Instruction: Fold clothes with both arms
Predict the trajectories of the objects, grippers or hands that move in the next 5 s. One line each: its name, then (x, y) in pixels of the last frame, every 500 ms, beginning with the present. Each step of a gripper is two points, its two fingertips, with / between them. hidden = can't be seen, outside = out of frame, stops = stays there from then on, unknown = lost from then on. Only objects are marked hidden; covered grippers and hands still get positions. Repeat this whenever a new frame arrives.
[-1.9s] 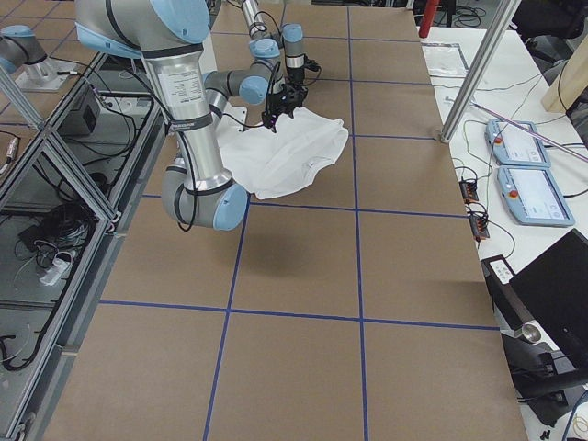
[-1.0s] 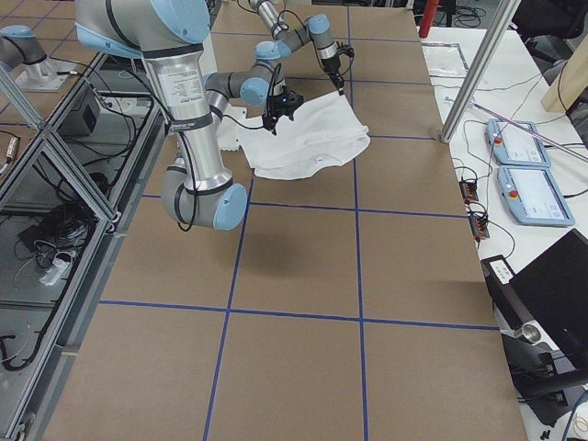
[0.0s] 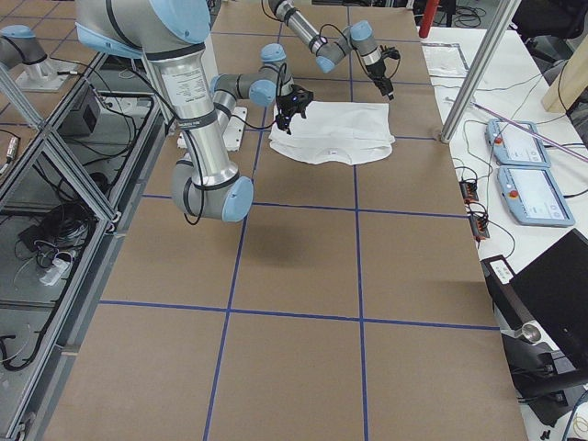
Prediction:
robot's left gripper: (385, 96)/(391, 100) (373, 83)/(379, 87) (369, 78)/(375, 82) stops
robot's right gripper: (304, 120)/(290, 134) (308, 124)/(302, 139) (316, 124)/(316, 135) (319, 126)/(321, 136) (314, 145)/(315, 155) (305, 151)/(305, 162) (296, 133)/(287, 147) (286, 131)/(270, 143) (288, 138)/(272, 149) (287, 142)/(273, 151) (281, 147)/(280, 148)

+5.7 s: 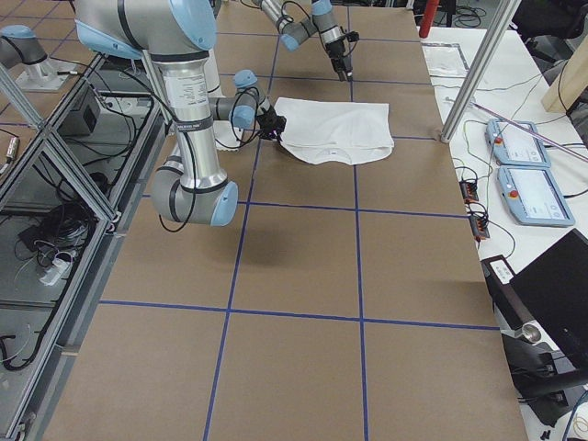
white garment: (334, 130) (334, 130) (334, 130) (334, 130) (334, 130) (330, 129) (325, 128) (322, 126) (322, 125) (329, 126) (336, 127)
robot's left gripper: (345, 82)/(353, 83) (302, 89)/(310, 89) (283, 97)/(291, 99) (275, 99)/(285, 103) (277, 103)/(283, 106) (280, 101)/(280, 101) (272, 95)/(273, 95) (265, 87)/(265, 87) (283, 76)/(283, 76) (320, 71)/(320, 71) (346, 84)/(347, 84)
robot's right gripper: (281, 142)/(280, 142) (280, 142)/(280, 142) (280, 141)/(279, 141) (280, 140)/(279, 140) (280, 140)/(279, 140) (280, 139)/(279, 139) (274, 131)/(274, 132) (268, 119)/(267, 120) (285, 109)/(284, 110) (324, 108)/(323, 109) (351, 122)/(350, 122)

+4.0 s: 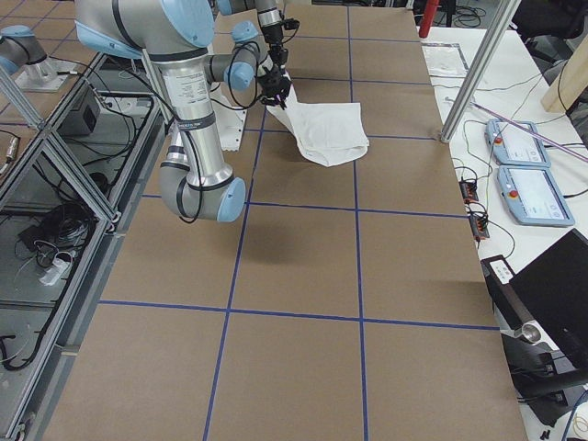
white garment: (322, 125) (329, 126) (336, 128) (343, 128) stops
robot's left gripper: (284, 76)/(284, 76) (321, 71)/(321, 71) (347, 84)/(347, 84) (366, 92)/(367, 92) (376, 78)/(384, 81) (379, 61)/(382, 68) (379, 30)/(375, 38) (373, 1)/(367, 9) outside outside outside
robot's right gripper: (285, 109)/(285, 109) (325, 108)/(324, 109) (351, 122)/(350, 123) (362, 134)/(361, 135) (385, 140)/(376, 152) (393, 160)/(385, 178) (393, 207)/(393, 229) (380, 258)/(386, 286) (362, 276)/(366, 307) (342, 263)/(345, 294) (332, 263)/(333, 294)

